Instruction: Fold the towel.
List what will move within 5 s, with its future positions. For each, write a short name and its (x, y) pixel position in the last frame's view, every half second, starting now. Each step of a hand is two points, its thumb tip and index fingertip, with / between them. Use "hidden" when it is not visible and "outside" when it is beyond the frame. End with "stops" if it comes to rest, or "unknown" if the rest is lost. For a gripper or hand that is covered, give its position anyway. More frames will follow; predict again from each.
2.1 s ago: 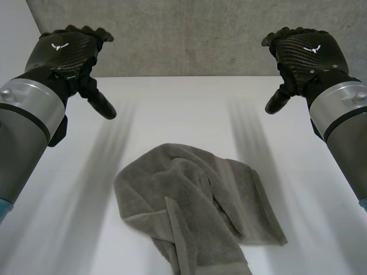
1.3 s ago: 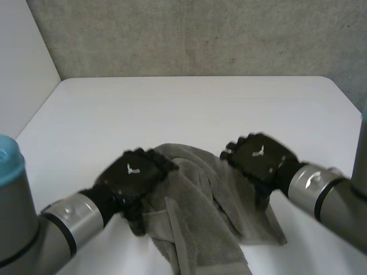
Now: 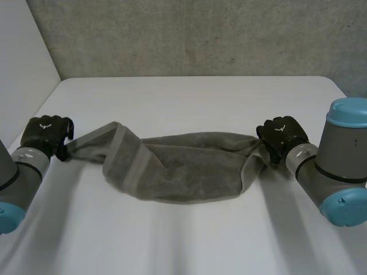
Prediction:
gray towel: (173, 166) (188, 166) (187, 166) (190, 164) (196, 161) (201, 159) (203, 159) (199, 161) (195, 164) (186, 136) (177, 83)
left robot hand: (64, 158)/(71, 137) (95, 187)/(115, 146) (113, 207)/(133, 164) (123, 199)/(144, 162) (137, 185)/(157, 151) (152, 171)/(169, 143) (153, 157)/(165, 138) (135, 160)/(145, 140) (117, 163)/(126, 143) (85, 124)/(94, 94) (68, 59)/(77, 34)
right robot hand: (273, 164)/(260, 139) (281, 200)/(253, 167) (290, 194)/(262, 163) (294, 195)/(265, 167) (293, 199)/(264, 170) (292, 202)/(262, 172) (293, 199)/(264, 170) (288, 193)/(263, 166) (282, 187)/(263, 161) (306, 110)/(289, 87) outside

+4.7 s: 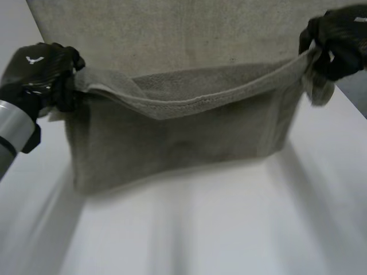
gray towel: (182, 122) (174, 58) (163, 89) (171, 129) (175, 153) (175, 153) (175, 153) (176, 151) (178, 147) (189, 144) (186, 164)
left robot hand: (72, 105)/(80, 69) (65, 28)/(75, 11) (91, 90)/(93, 69) (95, 146)/(103, 126) (98, 179)/(109, 160) (100, 183)/(110, 155) (102, 187)/(113, 150) (103, 178)/(112, 150) (106, 162)/(110, 144) (59, 149)/(69, 129) (79, 159)/(95, 138)
right robot hand: (318, 72)/(303, 50) outside (244, 85)/(228, 62) (258, 146)/(238, 126) (267, 182)/(246, 162) (263, 182)/(246, 159) (254, 184)/(240, 162) (254, 178)/(244, 160) (264, 163)/(256, 144) (306, 136)/(282, 119) (277, 155)/(254, 144)

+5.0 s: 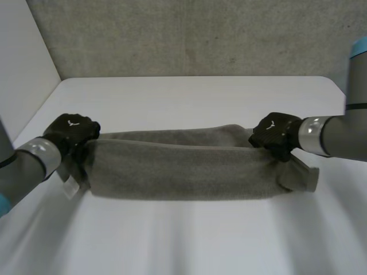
gray towel: (186, 164) (183, 158) (181, 151) (181, 151) (199, 151) (205, 153) (194, 154) (186, 157) (192, 162) (191, 164) (189, 165)
left robot hand: (79, 159)/(95, 138) (88, 145)/(102, 113) (97, 132)/(109, 89) (89, 162)/(103, 119) (82, 167)/(94, 123) (86, 168)/(97, 123) (106, 163)/(119, 114) (123, 159)/(138, 106) (126, 155)/(140, 102) (141, 170)/(155, 119) (159, 190)/(171, 140)
right robot hand: (277, 155)/(254, 144) (267, 136)/(243, 114) (257, 118)/(231, 83) (284, 175)/(258, 136) (315, 168)/(297, 140) (317, 167)/(301, 143) (274, 177)/(253, 148) (237, 182)/(213, 148) (227, 165)/(202, 132) (227, 171)/(203, 134) (229, 182)/(208, 140)

